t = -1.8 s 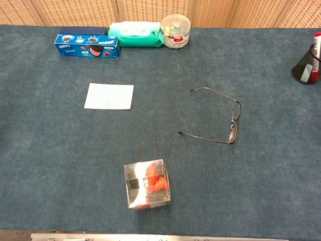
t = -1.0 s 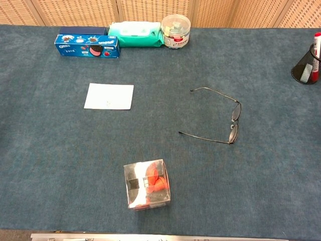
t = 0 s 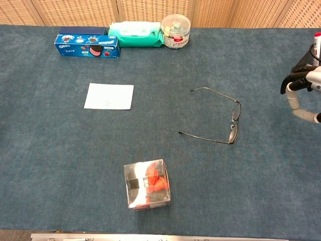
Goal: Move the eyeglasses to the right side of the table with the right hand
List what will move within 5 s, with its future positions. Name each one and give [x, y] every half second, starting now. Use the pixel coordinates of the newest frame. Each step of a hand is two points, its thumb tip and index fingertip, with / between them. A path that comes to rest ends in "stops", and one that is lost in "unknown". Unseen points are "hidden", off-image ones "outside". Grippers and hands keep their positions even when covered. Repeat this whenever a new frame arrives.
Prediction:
thin metal-framed eyeglasses: [222, 117] [222, 117] [222, 117] [222, 117] [222, 117] [225, 117] [244, 120] [250, 121] [246, 121] stops
white and black robot hand: [294, 112]/[295, 107] [295, 126]/[262, 76] [274, 124]/[242, 94] [264, 130]/[232, 108] [259, 135]/[227, 118] [262, 136]/[230, 119] [274, 139]/[241, 122] [278, 135]/[243, 117] [273, 121]/[237, 100] [247, 119]/[212, 85] [235, 126]/[198, 90]

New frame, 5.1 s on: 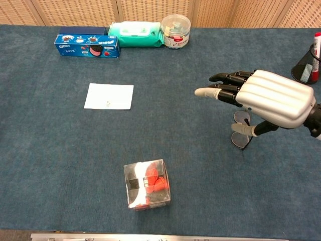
thin metal-framed eyeglasses: [244, 121] [246, 121] [247, 122] [246, 122] [245, 122] [245, 122] [245, 122] [248, 123] [249, 124] [252, 125] [252, 126]
white and black robot hand: [233, 127]/[196, 92] [240, 124]/[208, 93] [243, 122]/[213, 91] [246, 118]/[214, 87] [249, 114]/[216, 87] [251, 112]/[218, 90] [250, 110]/[218, 89] [255, 112]/[224, 92] [255, 115]/[226, 97] [254, 118]/[226, 101] [250, 120]/[223, 104]

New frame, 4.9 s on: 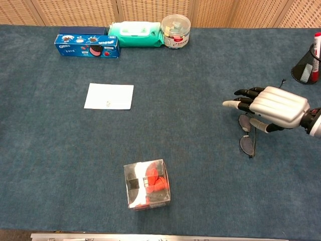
thin metal-framed eyeglasses: [253, 127] [249, 126] [248, 125] [248, 125] [248, 125] [248, 125] [248, 126] [247, 130] [247, 133] [249, 133] [250, 132]
white and black robot hand: [251, 120]/[224, 104] [246, 120]/[221, 104] [244, 114]/[219, 96] [246, 84]/[221, 57] [251, 59]/[227, 25] [263, 65]/[240, 27] [261, 82]/[238, 38] [257, 95]/[232, 51] [254, 114]/[226, 71] [257, 128]/[229, 86] [257, 135]/[229, 95]

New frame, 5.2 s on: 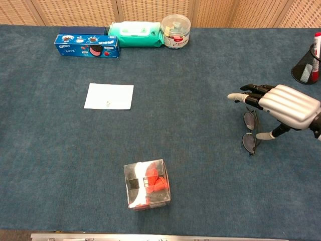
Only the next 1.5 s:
white and black robot hand: [257, 136]/[229, 97] [253, 133]/[226, 93] [269, 104]/[245, 58] outside

